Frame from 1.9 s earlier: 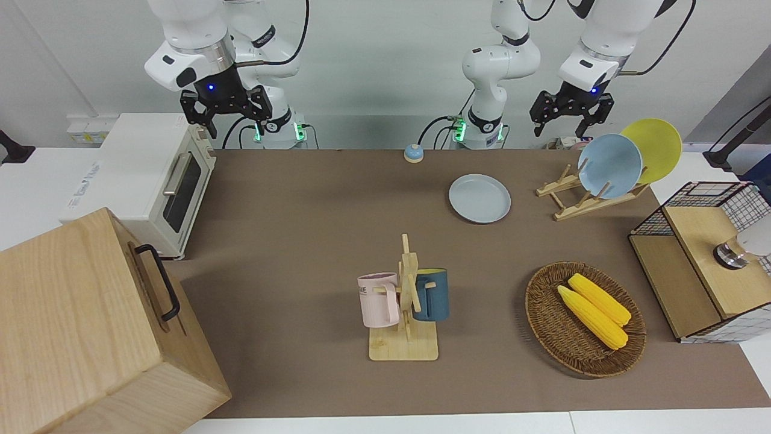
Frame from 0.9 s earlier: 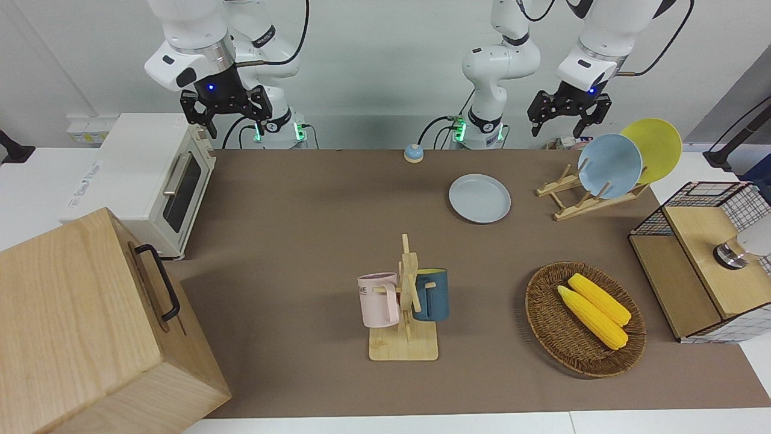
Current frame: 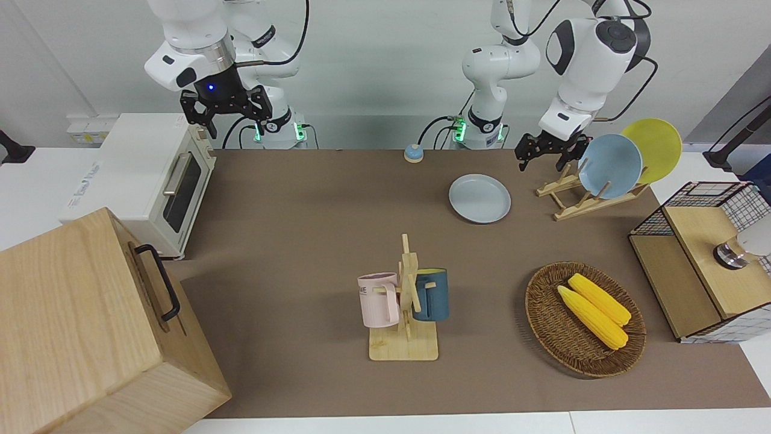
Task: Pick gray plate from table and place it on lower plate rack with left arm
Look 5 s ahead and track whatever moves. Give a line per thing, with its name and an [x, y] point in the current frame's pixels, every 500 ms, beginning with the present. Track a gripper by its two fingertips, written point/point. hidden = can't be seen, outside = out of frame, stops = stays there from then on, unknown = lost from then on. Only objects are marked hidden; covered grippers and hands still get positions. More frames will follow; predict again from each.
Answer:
robot's left gripper: [523, 168]/[557, 168] [515, 180]/[547, 179] [504, 190]/[534, 189] [497, 195]/[526, 195] [492, 204]/[520, 204] [489, 206]/[516, 207] [494, 209]/[507, 209] [498, 208]/[502, 208] [499, 208]/[502, 208] [503, 205]/[506, 205] [508, 201]/[509, 201]

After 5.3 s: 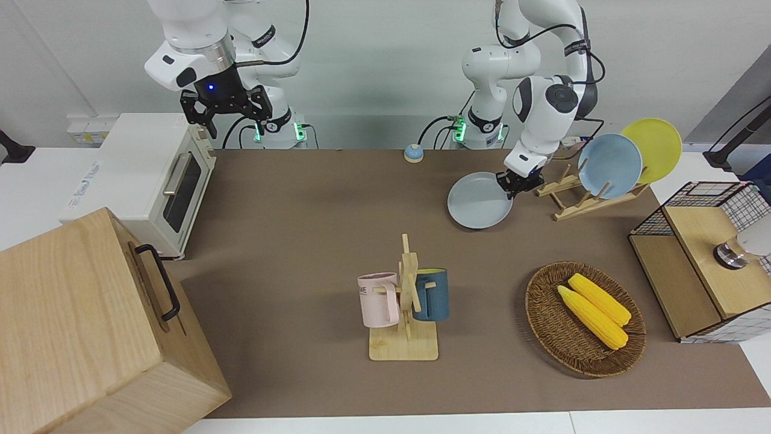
gray plate: [479, 200] [489, 183] [506, 165] [535, 159] [564, 153] [575, 155] [585, 158] [592, 161] [589, 166] [585, 172] [579, 179]
robot's left gripper: [510, 197]/[511, 197] [522, 180]/[523, 180] [541, 161]/[542, 161] [570, 150]/[571, 150] [601, 142]/[602, 142] [624, 134]/[626, 133] [627, 136]/[628, 136] [623, 139]/[625, 138] [617, 143]/[618, 142] [608, 146]/[610, 145] [600, 153]/[601, 152]

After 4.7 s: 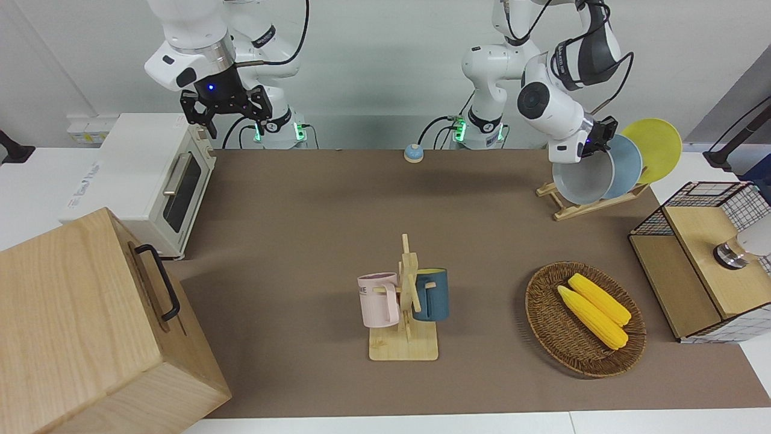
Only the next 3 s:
robot's left gripper: [606, 148]/[607, 147] [598, 156]/[599, 155] [592, 160]/[593, 159] [581, 169]/[600, 153] [579, 174]/[606, 150] [566, 173]/[597, 151] [547, 167]/[581, 149]

